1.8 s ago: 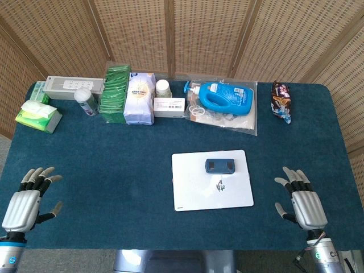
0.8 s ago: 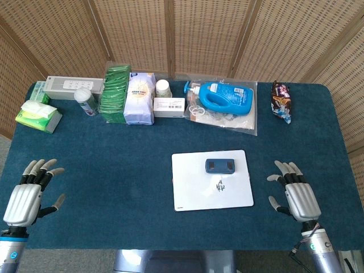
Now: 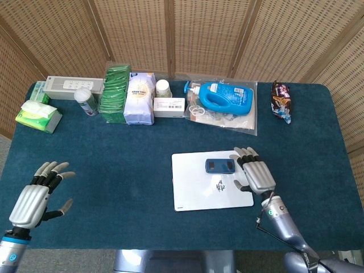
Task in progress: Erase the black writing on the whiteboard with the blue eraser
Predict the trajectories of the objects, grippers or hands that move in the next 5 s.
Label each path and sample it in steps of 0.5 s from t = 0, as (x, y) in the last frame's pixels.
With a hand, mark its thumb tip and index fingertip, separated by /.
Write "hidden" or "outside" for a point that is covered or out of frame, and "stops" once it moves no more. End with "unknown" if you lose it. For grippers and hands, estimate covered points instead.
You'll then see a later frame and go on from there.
blue eraser: (220, 166) (220, 166) (220, 166) (220, 166) (220, 166) (220, 166) (215, 167) (203, 183) (207, 186) (219, 183) (221, 181)
right robot hand: (235, 181)/(230, 157) (224, 179)/(217, 156) (221, 176)/(216, 155) (224, 175)/(219, 154) (227, 174)/(222, 155) (228, 174)/(224, 157) (222, 175)/(218, 158) (211, 190)/(206, 172) (215, 194)/(211, 177) (227, 191)/(223, 174) (228, 188)/(224, 172)

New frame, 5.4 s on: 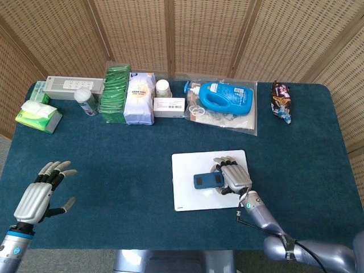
blue eraser: (209, 180) (218, 185) (220, 190) (221, 186) (221, 177) (220, 176) (221, 181) (225, 185) (227, 186) (227, 186) (221, 180)
right robot hand: (216, 188)/(212, 171) (226, 193)/(222, 176) (228, 198)/(224, 181) (229, 194)/(225, 177) (229, 184)/(225, 168) (227, 184)/(223, 167) (229, 188)/(225, 172) (233, 193)/(229, 176) (234, 194)/(230, 177) (234, 194)/(230, 177) (227, 188)/(223, 171)

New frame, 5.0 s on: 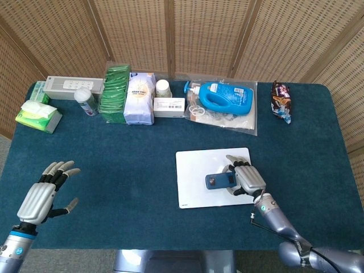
blue eraser: (221, 180) (221, 179) (223, 187) (224, 188) (224, 182) (225, 187) (223, 193) (223, 185) (226, 177) (227, 181) (228, 181)
small whiteboard: (215, 178) (215, 178) (215, 180) (216, 182) (216, 182) (216, 183) stops
right robot hand: (227, 188)/(223, 171) (227, 187)/(223, 170) (230, 195)/(226, 178) (231, 196)/(226, 179) (231, 189)/(226, 173) (231, 194)/(227, 177) (230, 200)/(225, 183) (230, 192)/(225, 175) (233, 185)/(229, 168) (234, 188)/(230, 171) (234, 188)/(230, 171)

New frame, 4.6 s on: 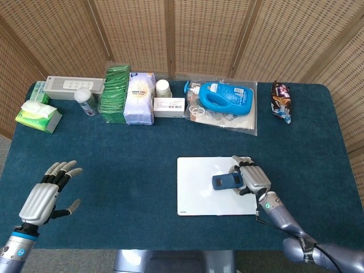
blue eraser: (227, 181) (228, 181) (229, 180) (227, 180) (224, 181) (226, 187) (229, 197) (227, 190) (225, 183) (226, 185) (228, 188)
right robot hand: (234, 188)/(230, 172) (235, 188)/(230, 171) (235, 188)/(230, 170) (234, 187)/(229, 169) (230, 188)/(225, 171) (233, 195)/(229, 177) (235, 204)/(231, 187) (234, 197)/(229, 180) (232, 191)/(227, 174) (233, 192)/(229, 176) (235, 196)/(230, 179)

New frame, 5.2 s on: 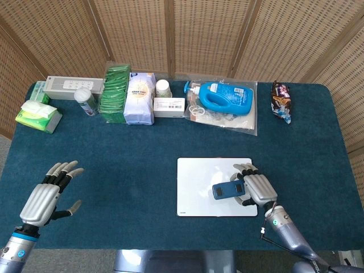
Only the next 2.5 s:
blue eraser: (229, 189) (238, 172) (247, 167) (249, 172) stops
left robot hand: (80, 201)/(83, 169) (75, 203)/(77, 171) (73, 203)/(74, 172) (62, 202)/(61, 170) (45, 201)/(41, 169) (34, 205)/(27, 173)
right robot hand: (235, 197)/(231, 180) (245, 180)/(240, 163) (254, 174)/(250, 154) (262, 172)/(260, 142) (289, 175)/(288, 155) (315, 191)/(317, 175)

